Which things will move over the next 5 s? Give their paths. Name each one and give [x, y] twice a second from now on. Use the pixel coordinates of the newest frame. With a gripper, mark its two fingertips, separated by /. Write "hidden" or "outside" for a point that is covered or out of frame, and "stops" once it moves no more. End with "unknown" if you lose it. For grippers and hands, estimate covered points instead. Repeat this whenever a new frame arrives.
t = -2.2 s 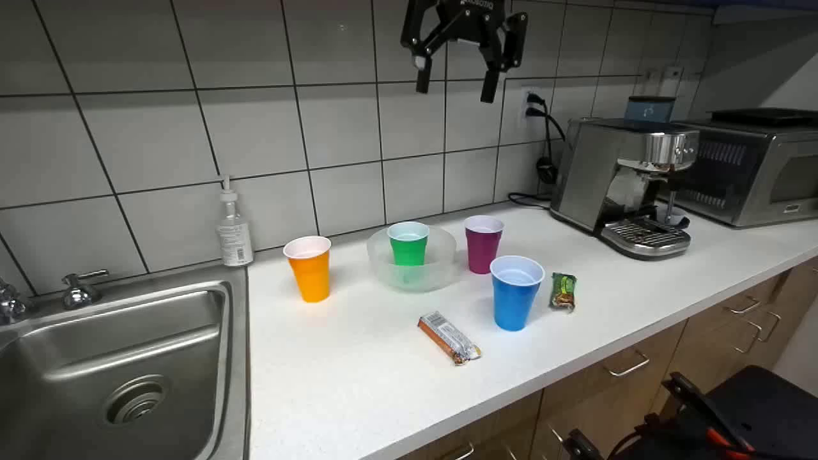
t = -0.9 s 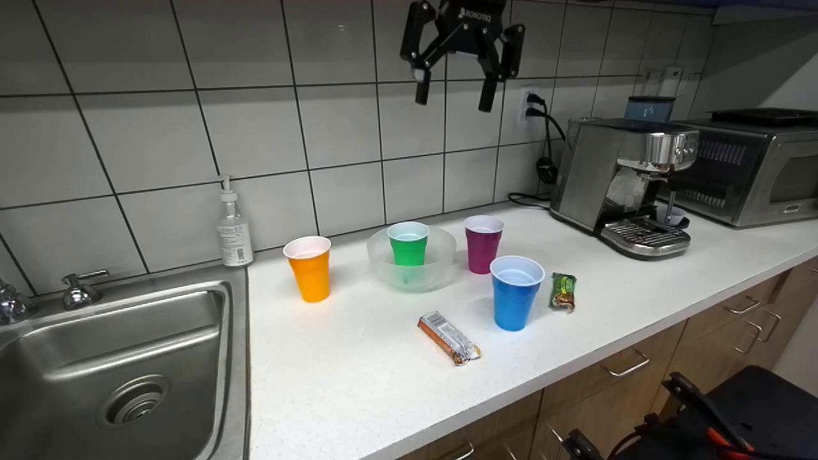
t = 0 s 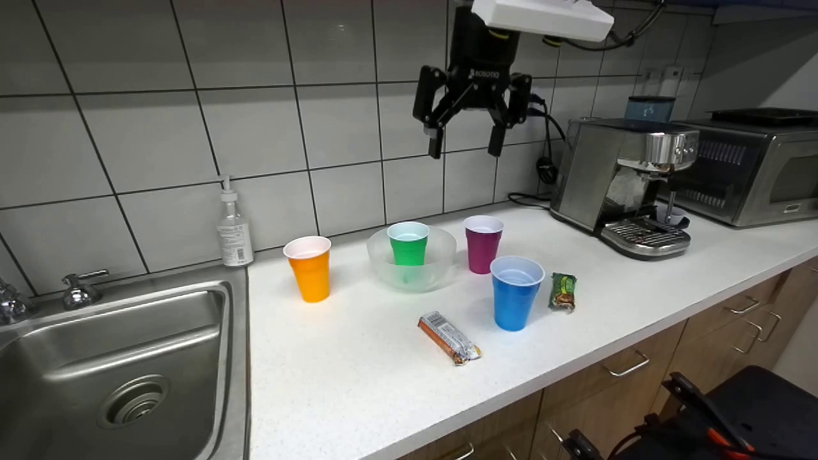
gripper: [491, 154]/[438, 157] [516, 172]/[466, 177] [536, 185]/[488, 190] [547, 202]/[500, 206] [541, 216]/[496, 218] [538, 219]/[495, 220] [540, 218]/[499, 218] [538, 225]/[498, 225] [531, 227]/[492, 227] stops

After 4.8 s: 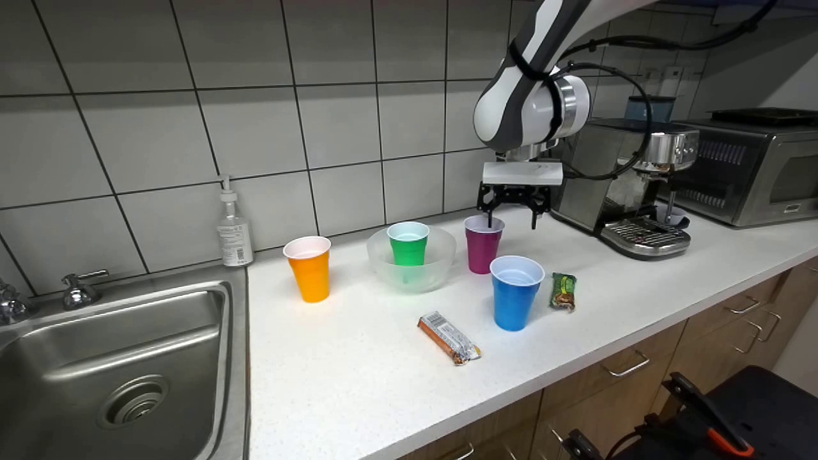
purple plastic cup: [483, 243] [483, 243] [483, 243] [488, 243] [489, 237] [493, 227] [505, 219] [517, 211] [523, 210] stops
gripper: [532, 227]/[492, 227] [531, 231]/[492, 231] [524, 243]/[494, 242] [511, 246]/[504, 246] [508, 242]/[505, 242] [510, 229]/[508, 229] [521, 218]/[518, 218] [534, 213]/[532, 213] [542, 207]/[539, 207] stops

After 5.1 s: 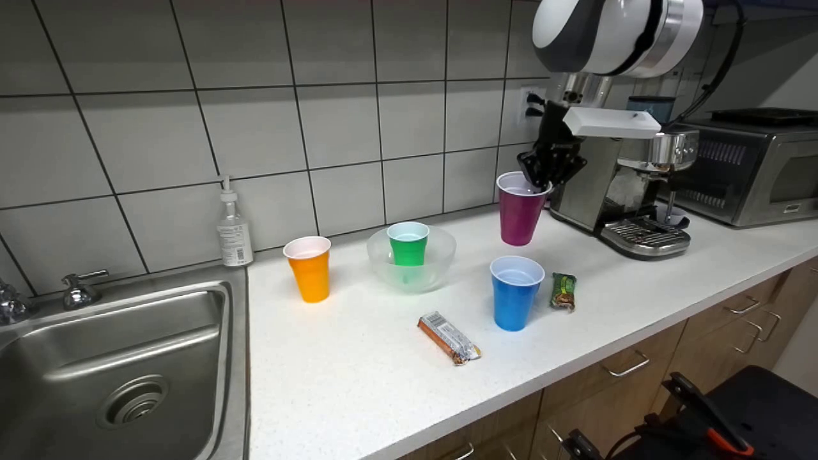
purple plastic cup: [521, 206] [523, 210] [524, 216] [523, 222] [522, 230] [521, 239] [520, 246] [515, 261] [514, 283] stops
gripper: [538, 204]/[537, 204] [539, 207]/[538, 207] [541, 212]/[540, 213] [539, 216]/[538, 217] [538, 225]/[538, 225] [538, 234]/[537, 234] [536, 240]/[536, 241] [533, 244]/[532, 244] [542, 244]/[524, 247] [551, 237]/[517, 243] [549, 237]/[514, 243]

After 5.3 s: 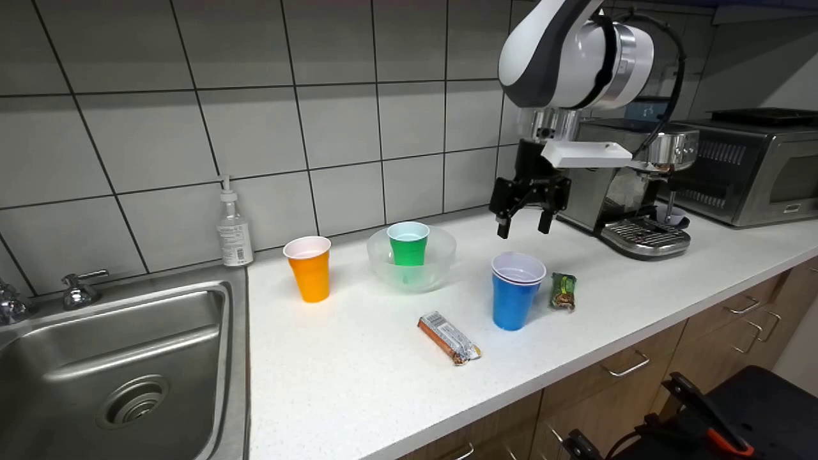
gripper: [541, 232]/[505, 238] [516, 226]/[480, 232] [501, 227]/[466, 232] [501, 227]/[465, 232] [501, 227]/[465, 232] [500, 228]/[464, 234] [490, 228]/[455, 234] [473, 229]/[437, 234] [457, 235]/[420, 237] [450, 232]/[412, 233] [448, 231]/[409, 230]

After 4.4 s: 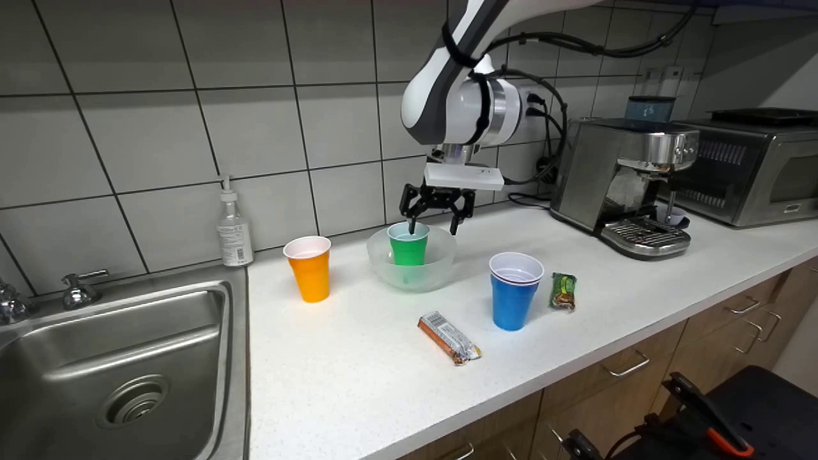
green plastic cup: [409, 250] [409, 250] [409, 250] [409, 250] [409, 250] [407, 250] [406, 249] [404, 242] [408, 232] [415, 224] [426, 222]
gripper: [451, 233]/[413, 234] [448, 230]/[410, 229] [445, 234]/[407, 233] [444, 238]/[405, 236] [439, 242]/[409, 240] [427, 243]/[419, 242] [425, 242]/[423, 242] [423, 235]/[421, 235] [424, 223]/[422, 223] [434, 215]/[432, 215] [446, 215]/[445, 215]

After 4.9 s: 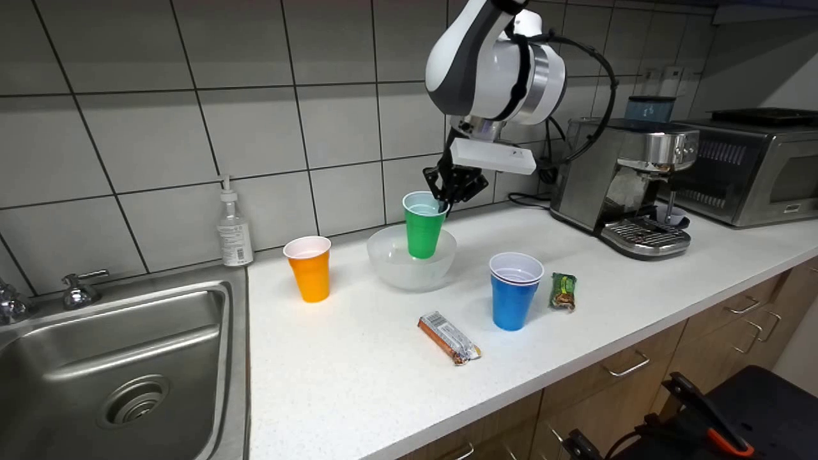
green plastic cup: [424, 224] [430, 218] [436, 213] [442, 208] [456, 199] [467, 197] [473, 204] [480, 208] [488, 209] [497, 213] [506, 218]
gripper: [444, 215]/[442, 215] [450, 213]/[449, 213] [451, 202]/[449, 202] [462, 198]/[460, 198] [480, 182]/[478, 183] [485, 185]/[484, 185] [491, 190]/[489, 190] [499, 193]/[498, 193] [507, 194]/[505, 195] [515, 198]/[513, 198] [524, 202]/[523, 202]

